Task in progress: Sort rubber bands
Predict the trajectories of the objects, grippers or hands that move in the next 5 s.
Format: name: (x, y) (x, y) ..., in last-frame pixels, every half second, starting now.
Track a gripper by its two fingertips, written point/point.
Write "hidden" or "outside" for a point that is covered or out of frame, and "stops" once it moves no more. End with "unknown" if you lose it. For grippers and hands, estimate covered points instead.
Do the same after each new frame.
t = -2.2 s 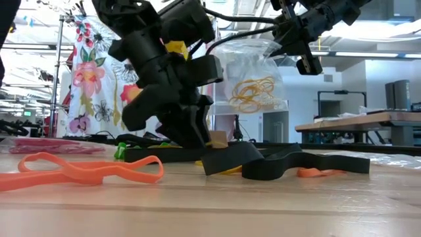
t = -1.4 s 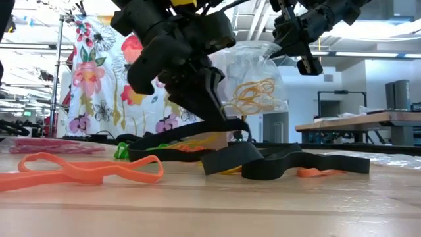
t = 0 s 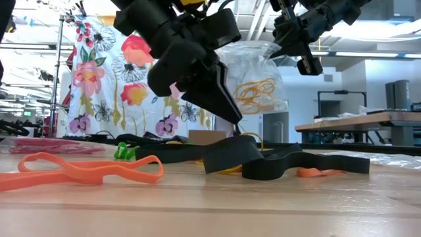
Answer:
thin yellow rubber band: (243, 144) (243, 144) (244, 144) (243, 132) (232, 72) (223, 35) (222, 33) (224, 32) (229, 32) (237, 34) (245, 39)
robot's left gripper: (237, 120)/(235, 122) (239, 121)/(235, 123) (247, 133)/(243, 137) (243, 137)/(241, 139) (242, 100)/(242, 100) outside outside outside outside outside (251, 18)/(251, 18)

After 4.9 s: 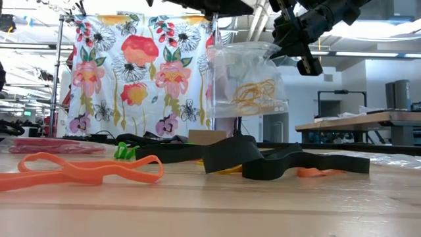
thin yellow rubber band: (245, 38) (245, 43) (241, 73) (240, 83) (239, 81) (239, 79) stops
robot's left gripper: (251, 10)/(251, 10) (248, 20)/(251, 18) (238, 22)/(240, 19) (233, 30)/(234, 28) (198, 51)/(190, 46) (206, 137)/(196, 140) (217, 154)/(208, 158) (217, 155)/(208, 157) (217, 199)/(208, 202) (197, 119)/(197, 119) (216, 90)/(216, 90)

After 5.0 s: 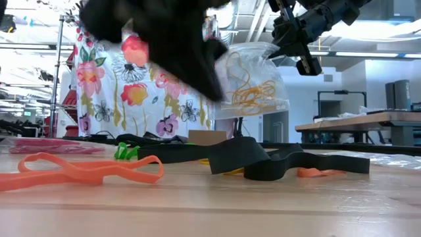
thin yellow rubber band: (226, 167) (226, 167) (228, 168) (228, 168) (228, 168) (229, 158) (233, 109) (238, 61) (250, 19) (248, 21) (240, 27)
robot's left gripper: (216, 90)/(216, 90) (231, 170)/(230, 171) (241, 155)/(235, 164) (239, 145)/(234, 154) (237, 154)/(230, 161) (227, 164)/(221, 169) (204, 167)/(204, 167) (198, 34)/(198, 34) outside outside outside

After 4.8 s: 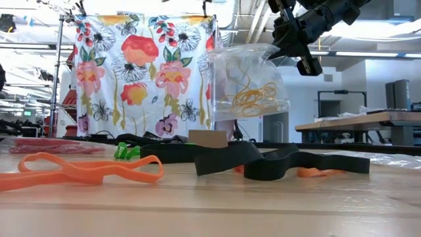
clear plastic bag with yellow bands: (249, 82) (249, 82) (248, 82) (248, 82) (248, 82) (249, 82) (249, 82) (248, 83) (247, 83) (244, 81) (238, 75)
thin yellow rubber band: (239, 81) (239, 81) (238, 81) (238, 82) (238, 83) (238, 86) (237, 90) (237, 91) (236, 93) (234, 91) (229, 85)
thin yellow rubber band: (239, 25) (241, 30) (242, 32) (241, 37) (243, 52) (249, 67) (255, 83) (255, 83) (254, 84) (253, 83) (250, 81)
robot's left gripper: outside outside (249, 4)/(249, 4) (250, 4)/(250, 4) (242, 21)/(242, 21) (236, 30)/(239, 26) (232, 27)/(236, 23) (193, 60)/(196, 58) (174, 57)/(173, 53) (178, 65)/(178, 61) (179, 63)/(180, 61)

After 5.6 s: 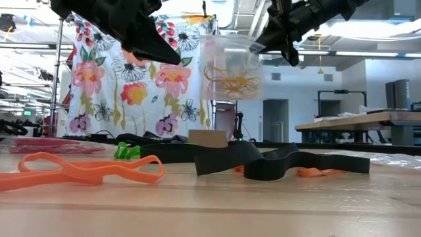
clear plastic bag with yellow bands: (232, 68) (232, 65) (233, 65) (232, 70) (231, 66) (225, 49) (209, 43) (195, 61) (192, 48) (192, 46) (204, 49)
thin yellow rubber band: (224, 78) (220, 76) (220, 76) (223, 81) (221, 78) (212, 64) (193, 49) (182, 68) (177, 57) (179, 51) (187, 54)
thin yellow rubber band: (247, 79) (248, 80) (248, 80) (246, 80) (244, 76) (239, 67) (226, 51) (216, 74) (213, 66) (213, 71) (225, 77)
robot's left gripper: (179, 63)/(179, 60) (185, 70)/(186, 70) (184, 57)/(184, 58) (175, 69)/(175, 71) (178, 64)/(177, 63) (188, 32)/(186, 29) (190, 23)/(187, 19) (191, 45)/(191, 45) (188, 26)/(188, 26) (182, 33)/(182, 33) (186, 19)/(186, 19)
robot's right gripper: (249, 49)/(249, 49) (252, 48)/(252, 48) (253, 45)/(253, 45) (252, 54)/(252, 54) (249, 49)/(249, 49) (248, 32)/(248, 32) (236, 16)/(236, 16) (223, 44)/(223, 44) (224, 23)/(224, 33) outside outside

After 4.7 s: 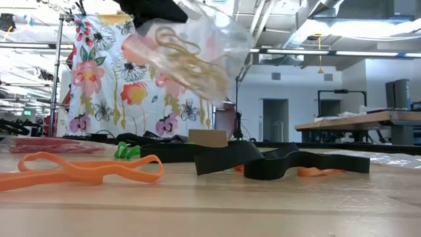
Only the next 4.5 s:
clear plastic bag with yellow bands: (192, 47) (212, 50) (230, 45) (245, 49) (250, 56) (249, 58) (246, 59) stops
thin yellow rubber band: (180, 47) (191, 58) (204, 55) (220, 61) (226, 68) (224, 66) (222, 65) (221, 67) (222, 72) (223, 73)
thin yellow rubber band: (212, 76) (233, 78) (251, 70) (265, 74) (267, 81) (262, 83) (259, 84) (256, 86) (259, 89) (263, 88)
robot's left gripper: (186, 22)/(186, 22) (187, 22)/(187, 22) (206, 15)/(206, 15) (227, 14)/(227, 14) (237, 29)/(237, 29) (237, 28)/(237, 28) (237, 28)/(237, 28) (237, 29)/(237, 29) (234, 36)/(234, 36) (234, 36)/(234, 36)
robot's right gripper: outside outside outside outside outside/(230, 4) outside/(228, 1) outside/(229, 1) (226, 11)/(226, 14) outside/(229, 2) outside

